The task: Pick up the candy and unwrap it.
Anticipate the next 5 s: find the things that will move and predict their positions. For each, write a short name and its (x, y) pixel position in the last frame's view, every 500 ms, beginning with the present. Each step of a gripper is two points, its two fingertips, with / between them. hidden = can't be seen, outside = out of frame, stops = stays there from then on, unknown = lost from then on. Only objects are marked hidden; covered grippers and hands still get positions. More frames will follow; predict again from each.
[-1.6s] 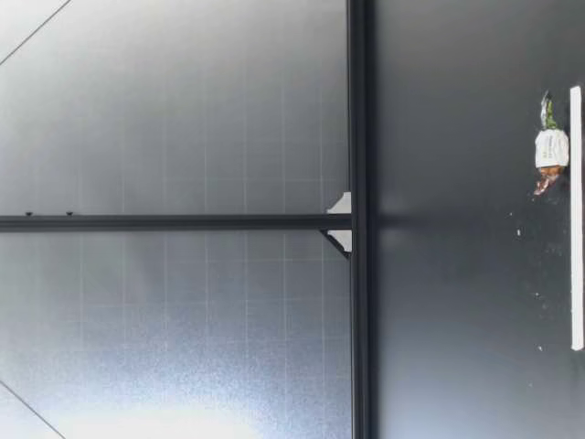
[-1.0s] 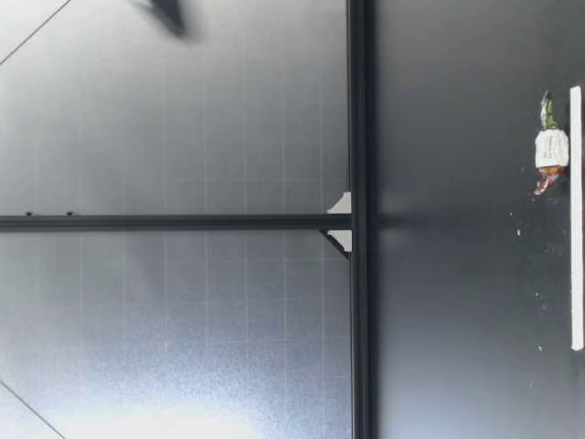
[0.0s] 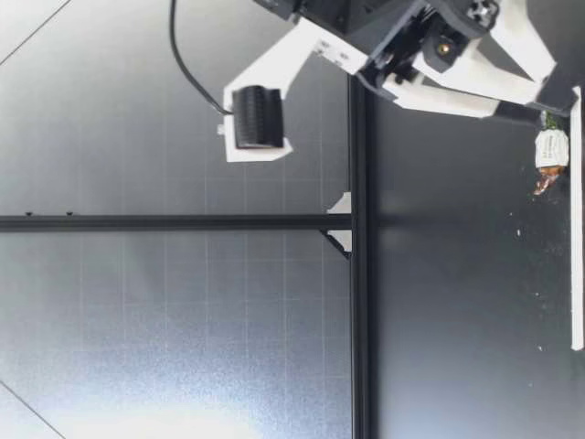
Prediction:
foil-wrapped candy: (551, 146) (538, 148) (460, 173) (285, 233) (210, 259) (201, 262) (203, 260) (205, 257) (202, 251) (198, 244) (194, 241)
robot's left gripper: outside outside outside (188, 366)/(190, 400) (187, 292)/(190, 313) (179, 299)/(179, 301) (184, 325)/(184, 325) (183, 294)/(183, 294) (183, 317)/(183, 317) (183, 304)/(183, 304) (185, 288)/(185, 288)
robot's right gripper: (551, 112)/(502, 122) (541, 113)/(526, 115) (395, 156)/(394, 156) (246, 206)/(245, 206) (220, 223)/(220, 223) (221, 224)/(221, 224) (231, 198)/(231, 198) (227, 223)/(227, 223) (201, 192)/(201, 192) (202, 190)/(202, 190) (191, 196)/(192, 196)

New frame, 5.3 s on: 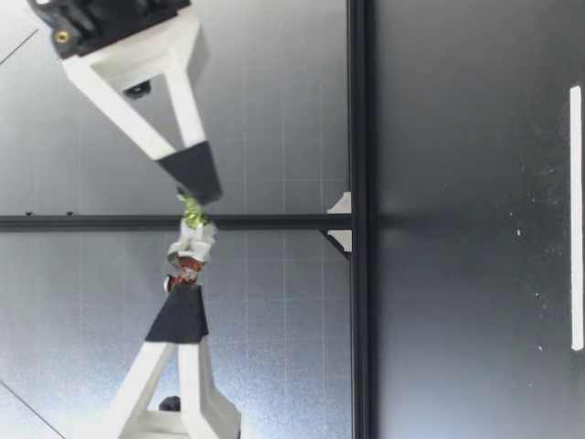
foil-wrapped candy: (192, 242) (198, 234) (213, 235) (223, 239) (230, 243) (236, 246) (239, 247) (241, 247) (214, 221) (248, 215) (437, 261)
robot's left gripper: (181, 287)/(181, 287) (201, 291)/(201, 291) (200, 291)/(200, 291) (200, 292)/(200, 292) (200, 292)/(200, 292) (219, 302)/(218, 305) (232, 296)/(204, 308) (237, 251)/(199, 249) (291, 257)/(267, 245) (233, 240)/(206, 239) (302, 238)/(289, 227)
robot's right gripper: (200, 194)/(202, 194) (158, 193)/(177, 192) (146, 206)/(167, 201) (184, 241)/(196, 232) (205, 238)/(207, 236) (201, 235)/(201, 235) (198, 234)/(198, 234) (202, 235)/(202, 235) (167, 217)/(167, 217) (201, 216)/(201, 216) (171, 210)/(171, 210)

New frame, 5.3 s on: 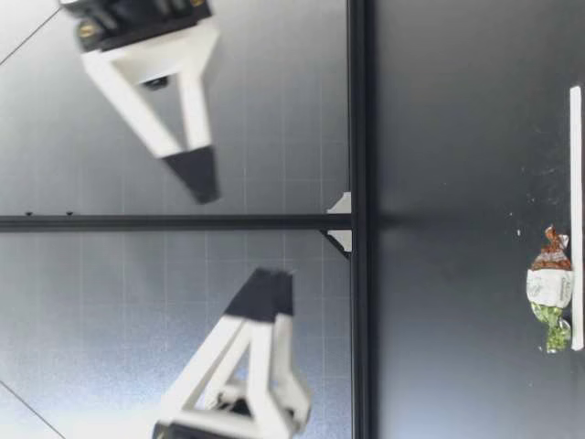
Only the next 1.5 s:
robot's left gripper: (274, 274)/(258, 273) (219, 292)/(203, 302) (146, 312)/(135, 321) (113, 323)/(99, 333)
robot's right gripper: (202, 194)/(202, 194) (217, 173)/(217, 173) (159, 160)/(159, 160) (154, 161)/(154, 161)

